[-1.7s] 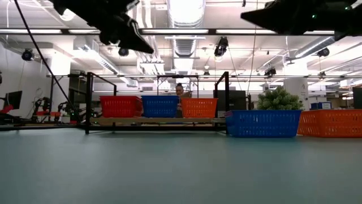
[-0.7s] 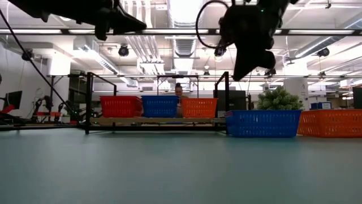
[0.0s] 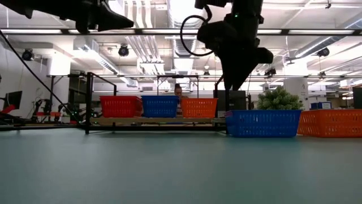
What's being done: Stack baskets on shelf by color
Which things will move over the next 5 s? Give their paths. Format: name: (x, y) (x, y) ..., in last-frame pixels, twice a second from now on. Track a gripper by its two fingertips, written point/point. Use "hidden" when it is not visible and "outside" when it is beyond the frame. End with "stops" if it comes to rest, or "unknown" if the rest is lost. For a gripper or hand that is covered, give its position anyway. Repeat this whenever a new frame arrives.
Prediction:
blue plastic basket: (263, 124) (253, 122) (243, 120) (210, 98) (169, 71) (166, 80) (163, 86) (162, 93) (161, 104) stops
robot's left gripper: (134, 24)/(134, 24) (128, 22)/(128, 22) (129, 22)/(129, 22) (129, 19)/(129, 19) (129, 19)/(129, 19) (129, 12)/(129, 12) (129, 8)/(129, 8) (129, 9)/(129, 9) (130, 10)/(130, 10) (132, 13)/(132, 13) (146, 12)/(146, 12)
robot's right gripper: (228, 94)/(234, 95) (226, 114)/(235, 111) (229, 127)/(232, 126) (230, 108)/(230, 108) (178, 61)/(178, 61) (168, 71)/(168, 71) (171, 89)/(171, 89) (170, 88)/(170, 87) (170, 69)/(171, 70) (161, 74)/(161, 74) (176, 56)/(176, 56)

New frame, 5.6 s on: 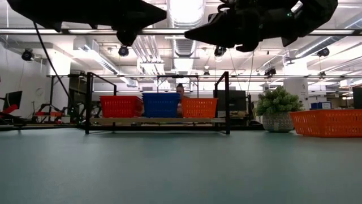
orange plastic basket: hidden hidden hidden hidden hidden hidden hidden hidden (23, 92) (57, 82) (100, 70)
robot's left gripper: (165, 16)/(165, 16) (167, 18)/(167, 18) (114, 56)/(114, 56) outside outside outside outside outside outside (130, 38)/(130, 38) (132, 51)/(132, 51)
robot's right gripper: (184, 38)/(184, 38) (205, 33)/(205, 33) (229, 32)/(229, 32) (235, 36)/(235, 36) (235, 37)/(235, 37) (235, 37)/(235, 37) (235, 37)/(235, 37) (235, 37)/(235, 37) (235, 37)/(235, 37) (235, 37)/(235, 37) (228, 14)/(220, 18)

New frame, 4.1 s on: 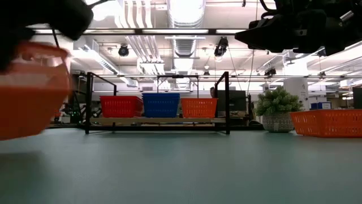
orange plastic basket: (23, 92) (65, 80) (108, 68) (144, 58) (154, 57) (163, 56) (172, 57) (182, 70) (192, 82) (199, 90) (199, 98)
robot's left gripper: outside (132, 39)/(132, 39) (123, 59)/(123, 59) (126, 64)/(126, 64) (131, 65)/(130, 66) (142, 42)/(128, 47) (130, 3)/(123, 5) outside outside/(116, 1) outside/(119, 0) (126, 0)/(121, 2)
robot's right gripper: (235, 37)/(235, 37) (237, 37)/(237, 37) (221, 3)/(210, 9) (171, 19)/(157, 27) (166, 44)/(158, 48) (172, 52)/(172, 52) (177, 50)/(177, 50) (188, 68)/(188, 68) (193, 83)/(193, 83) (195, 87)/(195, 87) (196, 84)/(195, 84)

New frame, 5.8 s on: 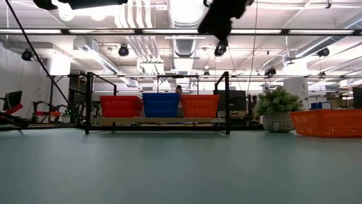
robot's left gripper: (127, 0)/(123, 1) outside/(123, 2) outside/(124, 2) outside/(124, 2) outside/(124, 2) outside/(124, 2) outside (161, 9)/(159, 6) (216, 10)/(216, 6) (263, 30)/(267, 18) (306, 61)/(320, 53)
robot's right gripper: (196, 36)/(196, 36) (248, 56)/(248, 57) (342, 56)/(343, 58) outside outside (260, 100)/(269, 105) (218, 50)/(214, 53) (221, 55)/(216, 53) (239, 31)/(237, 34) (247, 5)/(244, 8) outside

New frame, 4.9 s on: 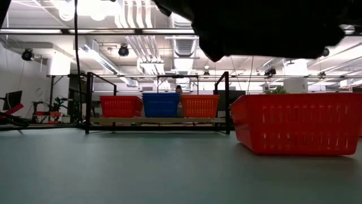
red plastic basket: (298, 124) (298, 124) (294, 123) (264, 103) (182, 52) (149, 59) (130, 82) (127, 89) (123, 95) (122, 103) (122, 103)
robot's left gripper: (316, 45)/(331, 33) (293, 75)/(304, 72) (297, 103)/(308, 103) (282, 97)/(282, 97) (181, 33)/(181, 33) (133, 54)/(133, 54) (128, 78)/(128, 78) (127, 85)/(127, 85) (127, 85)/(127, 86) (132, 76)/(131, 77) (136, 82)/(136, 83)
robot's right gripper: outside outside outside (275, 4)/(269, 7) outside outside outside outside stops

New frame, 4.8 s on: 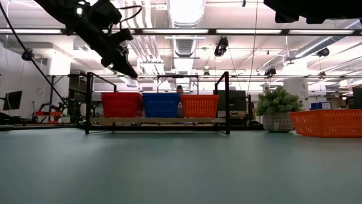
robot's left gripper: (136, 76)/(136, 77) (135, 92)/(135, 93) (131, 93)/(130, 93) (131, 75)/(131, 74) (125, 96)/(125, 96) (130, 81)/(130, 81) (132, 98)/(132, 98) (135, 95)/(135, 95) (137, 77)/(137, 77) (149, 33)/(149, 33) (152, 27)/(152, 27)
robot's right gripper: outside/(266, 0) outside/(266, 0) outside (265, 5)/(261, 6) (256, 9)/(252, 9) (256, 10)/(252, 11) (256, 10)/(252, 11) (256, 10)/(252, 11) (255, 11)/(251, 12) (256, 68)/(256, 68) (282, 93)/(288, 92)

